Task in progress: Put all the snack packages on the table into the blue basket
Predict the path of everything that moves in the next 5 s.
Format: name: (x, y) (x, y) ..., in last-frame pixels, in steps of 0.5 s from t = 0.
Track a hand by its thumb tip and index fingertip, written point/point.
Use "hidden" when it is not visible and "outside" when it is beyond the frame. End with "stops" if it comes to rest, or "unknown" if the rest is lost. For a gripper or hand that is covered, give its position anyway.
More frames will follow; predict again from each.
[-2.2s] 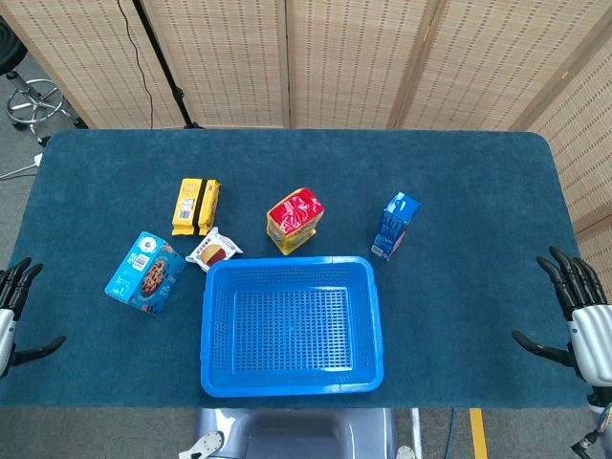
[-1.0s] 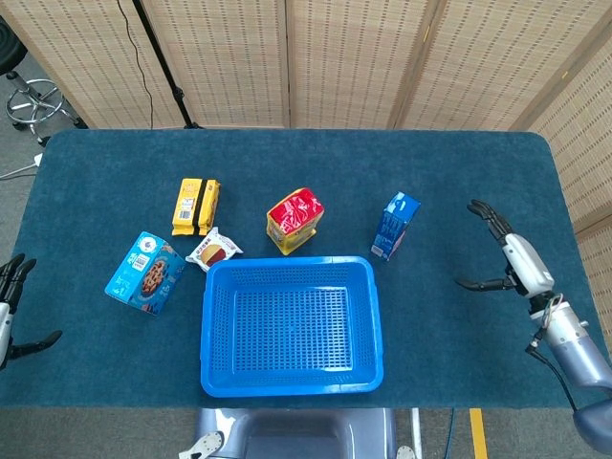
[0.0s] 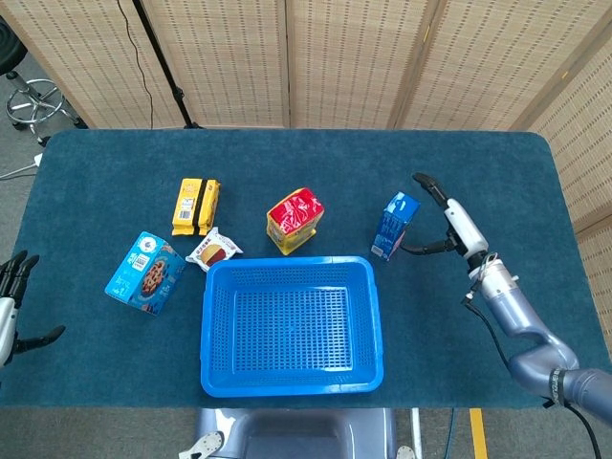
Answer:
blue and pink Oreo box: (395, 226) (393, 226) (391, 236) (399, 222) (362, 253) (338, 313) (330, 322) (316, 324) (312, 331) stops
left robot hand: (64, 327)/(38, 256) (59, 324)/(32, 253) (60, 324)/(32, 253) (61, 326)/(32, 255) (62, 328)/(33, 256) (56, 327)/(25, 256) (59, 328)/(30, 256) (65, 328)/(39, 256) (87, 320)/(65, 248) (129, 306)/(109, 233) (152, 290)/(132, 227)
right robot hand: (401, 247)/(413, 177) (380, 240)/(394, 174) (382, 223)/(385, 200) (392, 208)/(399, 186) (354, 250)/(356, 225) (318, 313)/(313, 289) (316, 329)/(303, 285) (320, 330)/(299, 254) (361, 332)/(345, 252) (438, 352)/(426, 278) (457, 358)/(456, 280)

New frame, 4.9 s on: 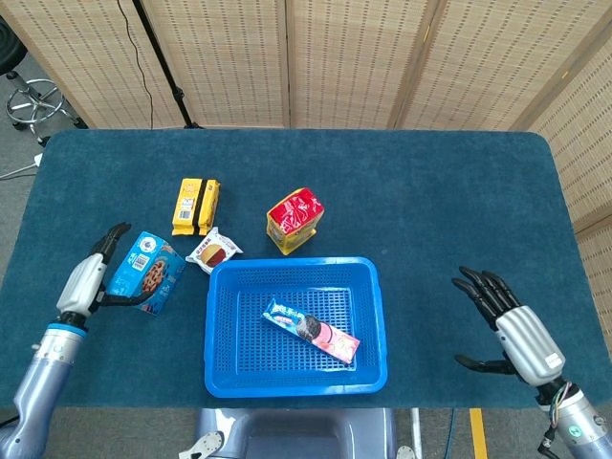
light blue cookie box: (145, 273) (146, 272) (146, 266) (195, 289) (256, 331) (256, 351) (254, 357) stops
left robot hand: (153, 293)/(130, 226) (150, 278)/(138, 234) (144, 276)/(137, 231) (188, 305)/(193, 253) (247, 344)/(266, 297) (254, 366)/(281, 327) (229, 347)/(252, 291) (192, 301)/(210, 226) (172, 251)/(184, 184) (188, 233)/(199, 173) (204, 232)/(212, 178)
right robot hand: (455, 358)/(452, 280) (466, 360)/(470, 281) (464, 359)/(470, 280) (466, 355)/(472, 277) (468, 352)/(475, 273) (466, 353)/(473, 273) (465, 352)/(471, 273) (464, 351)/(470, 272) (462, 348)/(468, 271) (466, 337)/(473, 262) (470, 333)/(480, 258)

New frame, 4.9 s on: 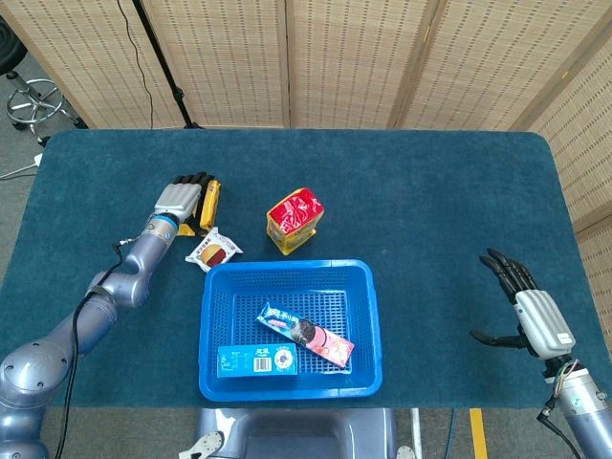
yellow pack with black stripe: (197, 207) (197, 206) (191, 198) (222, 227) (250, 276) (268, 305) (273, 308) stops
left robot hand: (205, 233)/(213, 178) (202, 228)/(208, 179) (195, 218)/(202, 172) (213, 255)/(241, 204) (233, 304)/(276, 251) (236, 309)/(277, 249) (200, 283)/(228, 220) (192, 278)/(218, 222) (204, 277)/(233, 231) (207, 269)/(232, 238) (213, 266)/(232, 238)
right robot hand: (471, 333)/(480, 258) (470, 333)/(480, 258) (470, 334)/(480, 258) (470, 333)/(481, 257) (472, 333)/(483, 257) (472, 333)/(484, 258) (470, 334)/(482, 258) (473, 330)/(484, 255) (480, 324)/(493, 251) (482, 321)/(497, 249) (483, 323)/(498, 250)

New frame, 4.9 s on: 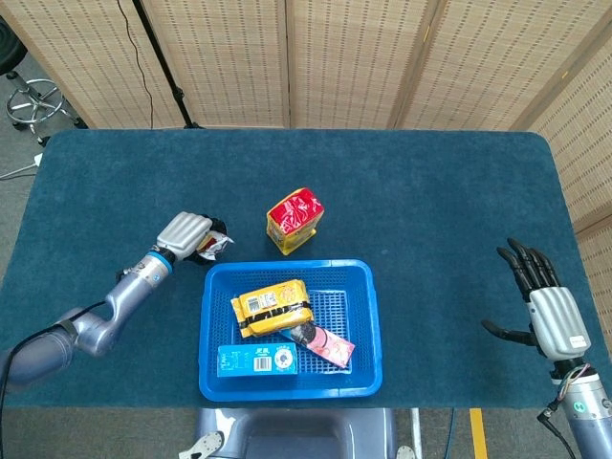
small white snack packet: (208, 243) (234, 265) (270, 292) stops
red and yellow Lipo bag: (295, 221) (295, 221) (295, 221) (295, 221) (295, 221) (295, 221) (295, 221) (293, 222) (297, 216) (337, 248) (368, 302)
left robot hand: (208, 261)/(226, 233) (229, 286)/(256, 256) (244, 323)/(295, 266) (198, 293)/(224, 223) (109, 302)/(102, 229) (85, 309)/(68, 236) (80, 306)/(58, 235) (72, 303)/(49, 232) (75, 303)/(53, 231) (78, 307)/(57, 235) (80, 311)/(60, 238)
right robot hand: (483, 322)/(498, 250) (482, 324)/(497, 251) (487, 323)/(505, 250) (476, 293)/(490, 215) (407, 262)/(396, 186) (360, 245)/(334, 178) (320, 241)/(286, 182) (301, 239)/(274, 198) (304, 230)/(286, 193) (352, 263)/(329, 222) (389, 319)/(359, 277)

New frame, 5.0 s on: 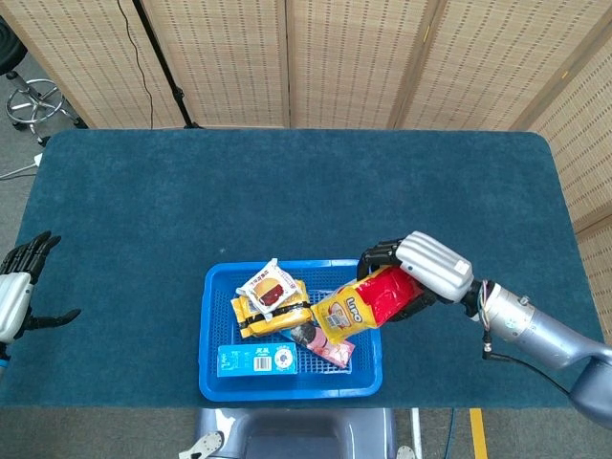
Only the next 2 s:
red and yellow Lipo bag: (368, 302) (344, 318) (331, 323) (337, 309) (341, 300)
left robot hand: (80, 311)/(60, 238) (79, 312)/(59, 238) (76, 311)/(55, 238) (67, 325)/(44, 252) (61, 333)/(38, 260)
right robot hand: (389, 319)/(359, 277) (361, 333)/(333, 295) (341, 339)/(301, 268) (416, 319)/(396, 246) (461, 307)/(452, 232)

